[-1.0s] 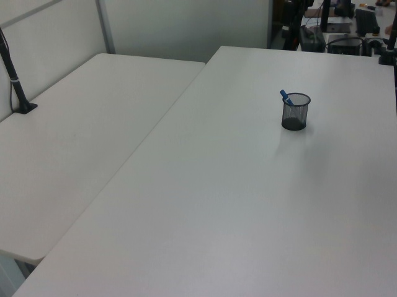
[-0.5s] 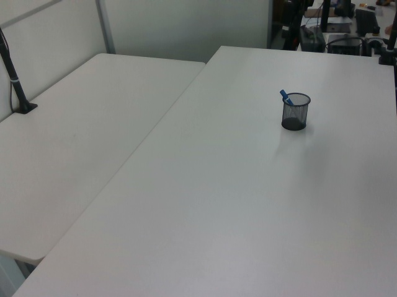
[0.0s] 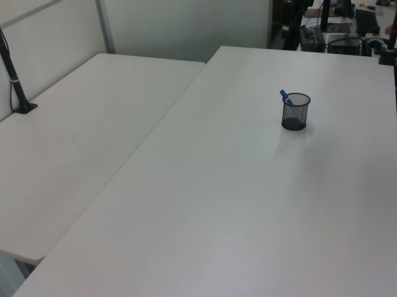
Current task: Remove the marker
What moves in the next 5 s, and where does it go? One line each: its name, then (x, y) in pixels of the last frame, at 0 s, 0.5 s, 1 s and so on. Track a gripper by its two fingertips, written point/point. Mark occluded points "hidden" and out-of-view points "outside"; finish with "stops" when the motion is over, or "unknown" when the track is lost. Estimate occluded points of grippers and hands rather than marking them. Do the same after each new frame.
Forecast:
blue and white marker: (292, 108) (292, 108) (292, 108) (292, 108) (291, 107) (291, 94) (295, 70) (299, 80) (293, 120) (289, 140) (279, 152)
gripper: (296, 28)/(285, 37) (296, 34)/(292, 45) (299, 54)/(297, 69) (291, 82)/(285, 96) (284, 94)/(282, 99) (281, 82)/(279, 85) (287, 46)/(285, 48) (286, 64)/(284, 66) (279, 109)/(278, 111) (273, 133)/(272, 135) (258, 149)/(256, 152)

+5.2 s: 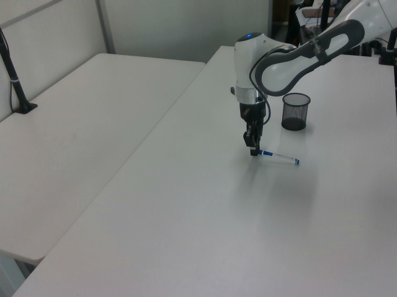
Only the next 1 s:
gripper: (257, 152)/(255, 155) (256, 142)/(249, 154) (267, 98)/(259, 110)

